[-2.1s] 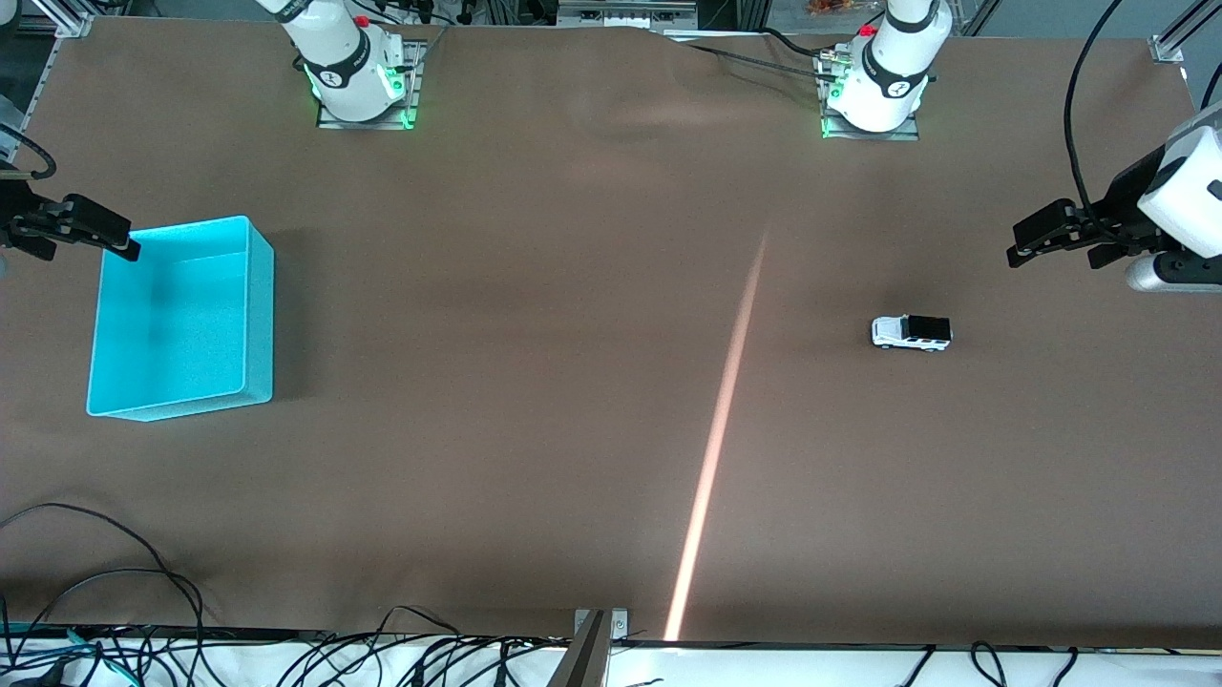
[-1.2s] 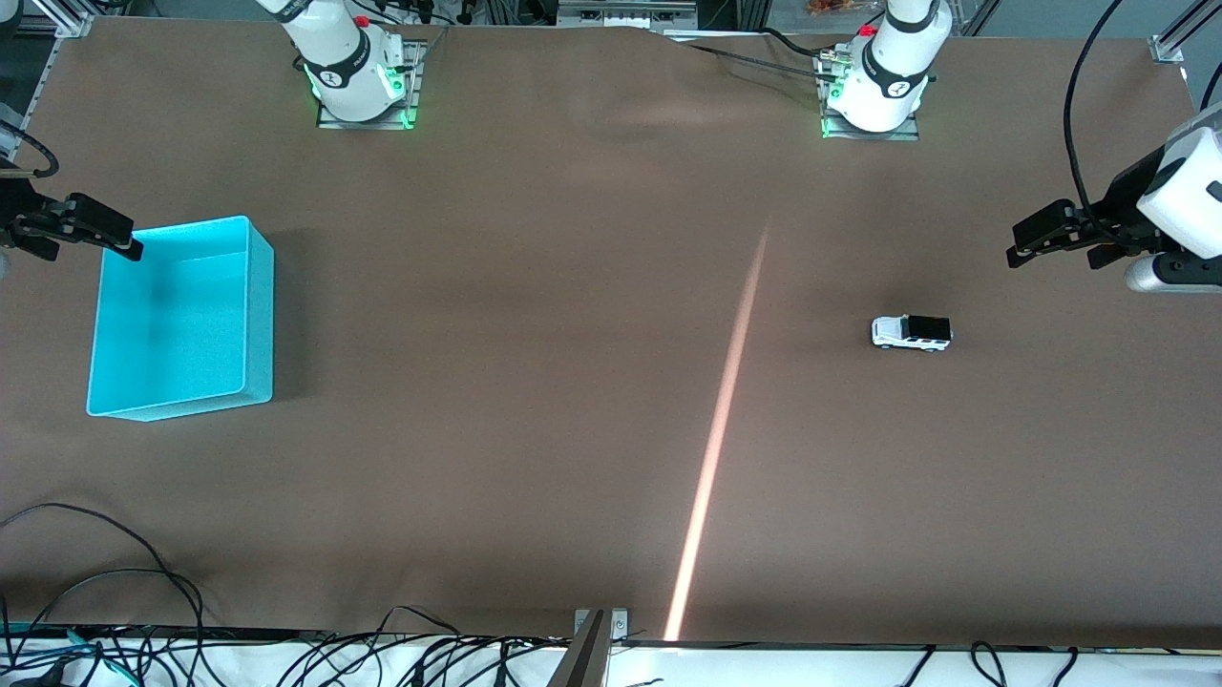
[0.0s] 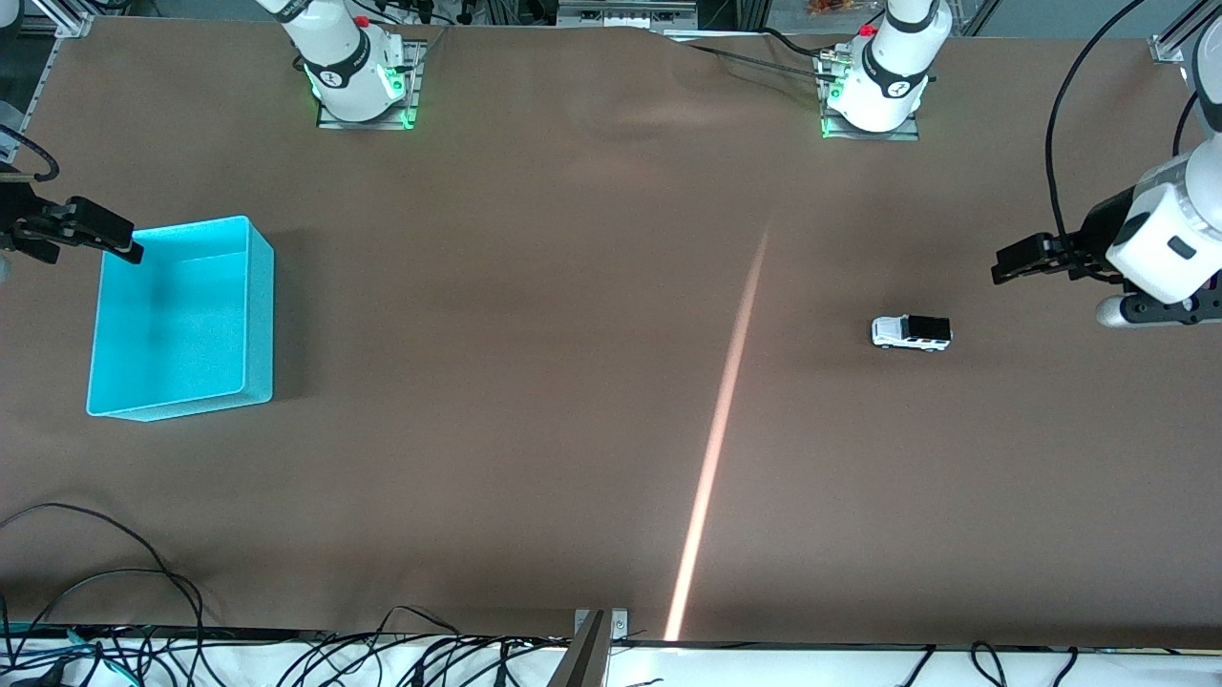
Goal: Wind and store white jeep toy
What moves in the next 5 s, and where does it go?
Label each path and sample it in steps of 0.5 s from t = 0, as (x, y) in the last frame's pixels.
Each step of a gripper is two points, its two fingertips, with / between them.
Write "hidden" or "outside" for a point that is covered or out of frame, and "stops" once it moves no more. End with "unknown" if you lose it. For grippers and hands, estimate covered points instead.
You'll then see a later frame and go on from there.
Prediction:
white toy jeep: (911, 332) (911, 332) (911, 332) (911, 332) (911, 332) (911, 332) (911, 338) (873, 335) (837, 329) (826, 330) (851, 333)
robot's left gripper: (997, 275)/(1067, 271) (974, 312)/(1026, 275) (956, 338)/(982, 285) (940, 349)/(943, 296) (931, 350)/(927, 301) (924, 351)/(917, 306) (920, 349)/(916, 324) (883, 347)/(879, 321) (842, 338)/(840, 313) (830, 340)/(829, 314) (856, 343)/(853, 318)

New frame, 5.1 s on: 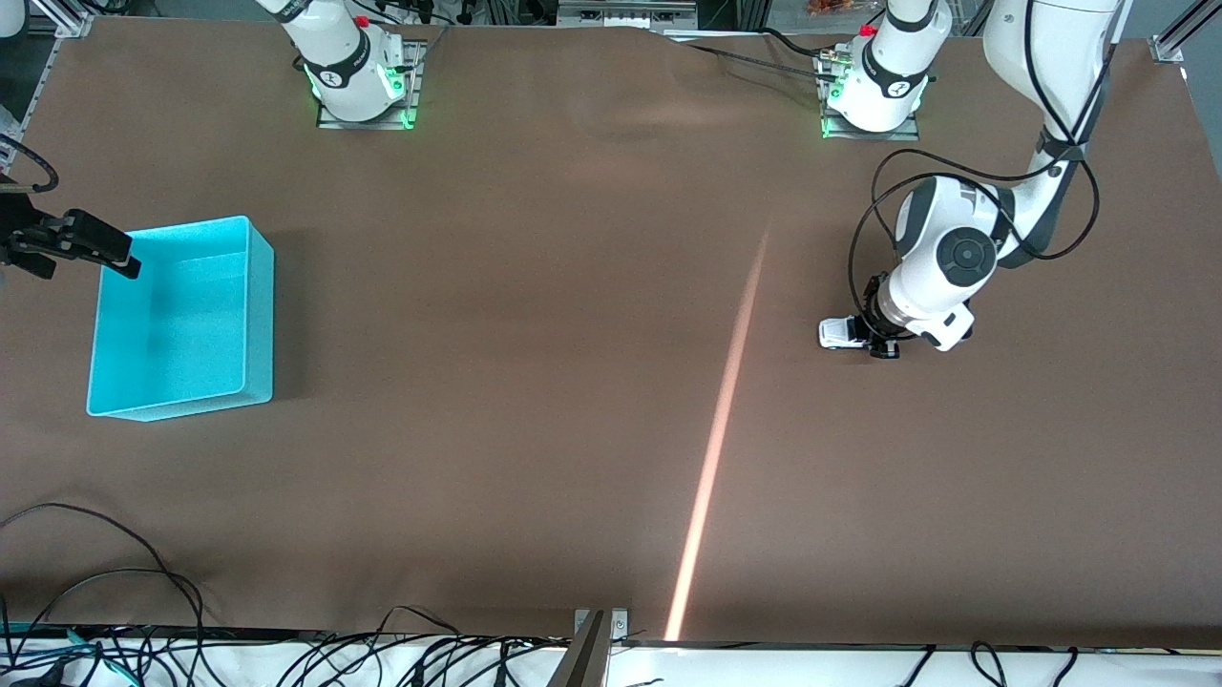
white toy jeep: (857, 334) (903, 338) (949, 343) (947, 343) (899, 338) (811, 331) (692, 323) (552, 316) (410, 308) (307, 303) (307, 303)
robot's left gripper: (865, 345)/(862, 319) (912, 350)/(910, 325) (964, 356)/(962, 330) (967, 366)/(963, 329) (1011, 368)/(1013, 318) (1056, 369)/(1079, 319) (1097, 356)/(1150, 320) (1117, 330)/(1184, 310) (1103, 316)/(1181, 312) (1070, 311)/(1148, 314) (1058, 311)/(1136, 316)

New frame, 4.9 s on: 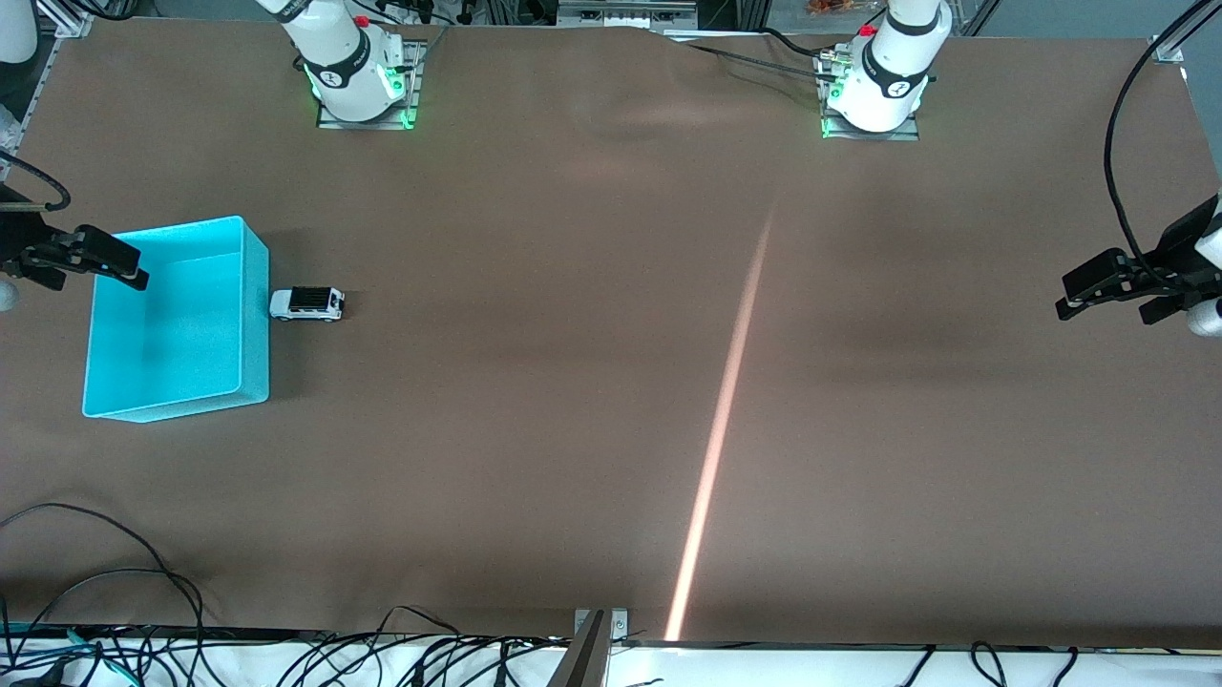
robot's left gripper: (1063, 311)/(1140, 315) (1044, 307)/(1122, 315) (1062, 301)/(1142, 307) (1066, 299)/(1138, 305) (1051, 294)/(1122, 301) (1032, 290)/(1105, 300) (1032, 290)/(1106, 300) (1031, 290)/(1105, 299) (1026, 289)/(1099, 300) stops
robot's right gripper: (65, 283)/(141, 282) (65, 283)/(141, 282) (70, 286)/(144, 286) (71, 277)/(144, 279) (148, 272)/(208, 279) (216, 274)/(265, 294) (250, 280)/(282, 315) (275, 287)/(294, 329) (292, 285)/(300, 331) (308, 274)/(312, 319) (311, 274)/(315, 318)

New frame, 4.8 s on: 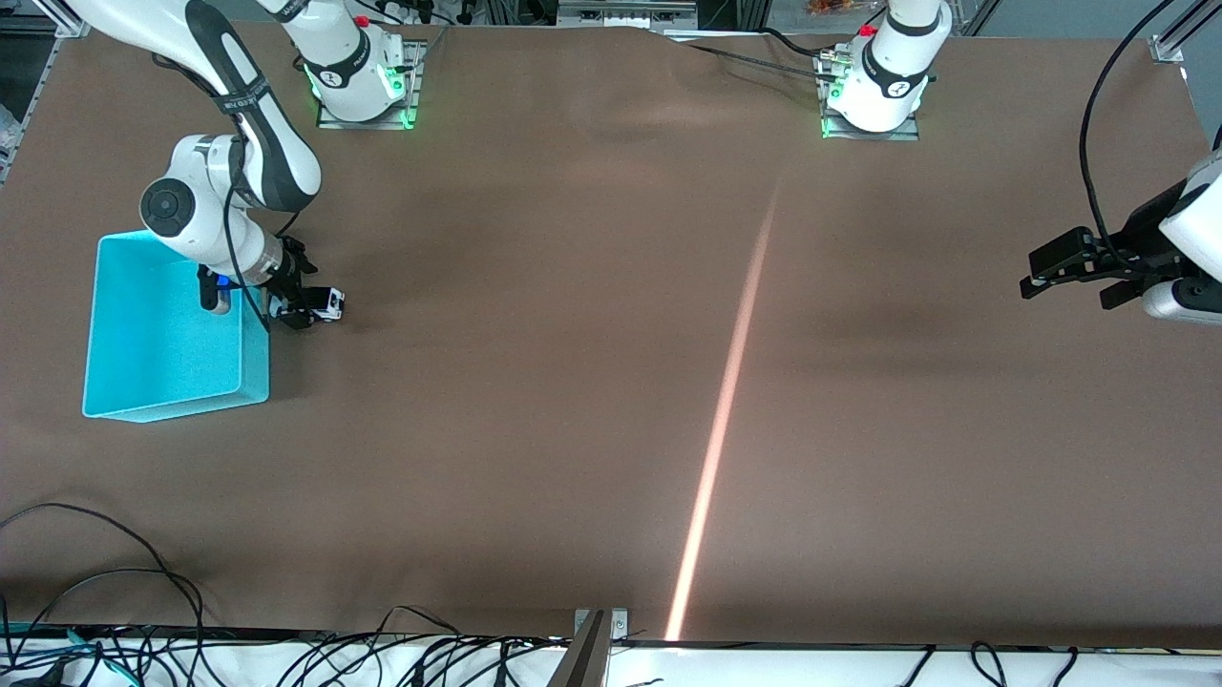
white toy jeep: (307, 303) (306, 304) (299, 307) (307, 306) (270, 289) (191, 269) (166, 268) (176, 285) stops
robot's right gripper: (312, 274)/(316, 319) (305, 275)/(308, 317) (303, 293)/(301, 317) (307, 294)/(307, 320) (273, 274)/(285, 298) (165, 259)/(189, 273) (149, 259)/(175, 264) (159, 281)/(186, 286) (171, 287)/(197, 292) (151, 277)/(196, 292) (172, 306)/(219, 321)

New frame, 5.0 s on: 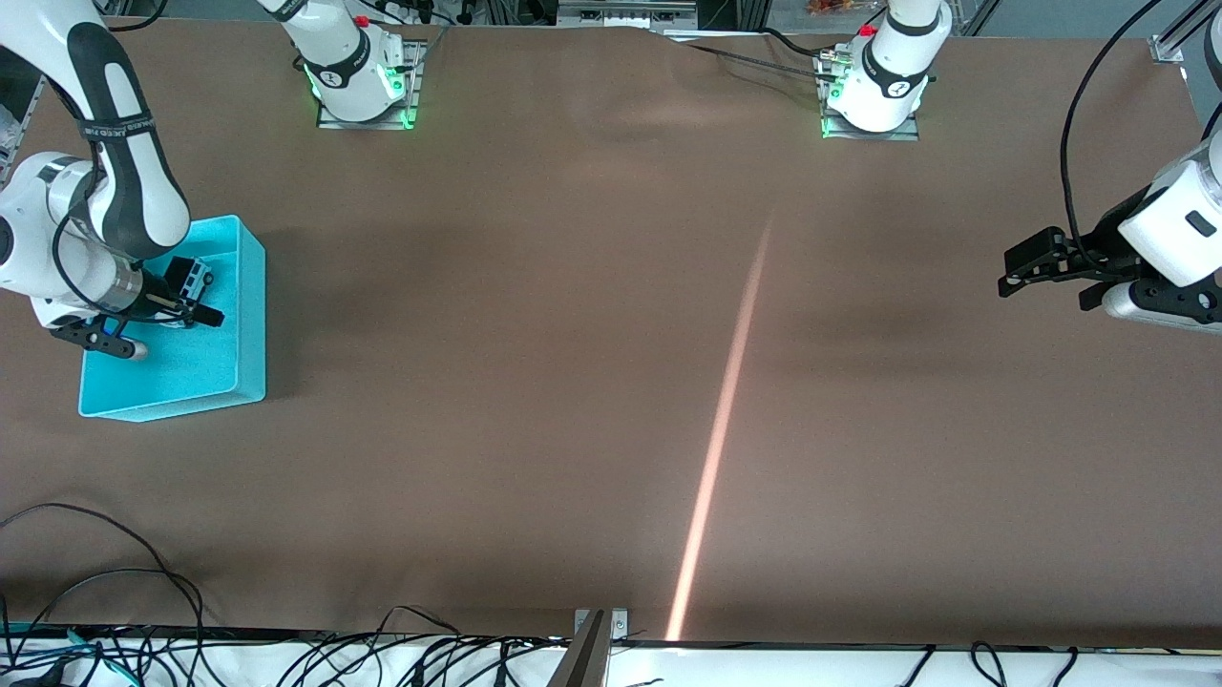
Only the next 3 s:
robot's left gripper: (1004, 288)/(1079, 301) (1006, 289)/(1081, 301) (1015, 290)/(1092, 302) (1020, 291)/(1099, 301) (1018, 283)/(1097, 295) (1033, 266)/(1114, 277) (1049, 269)/(1130, 277)
robot's right gripper: (172, 306)/(219, 321) (150, 302)/(200, 317) (108, 287)/(165, 300) (73, 258)/(137, 272) (59, 214)/(128, 226) (33, 199)/(106, 208) (38, 197)/(112, 203)

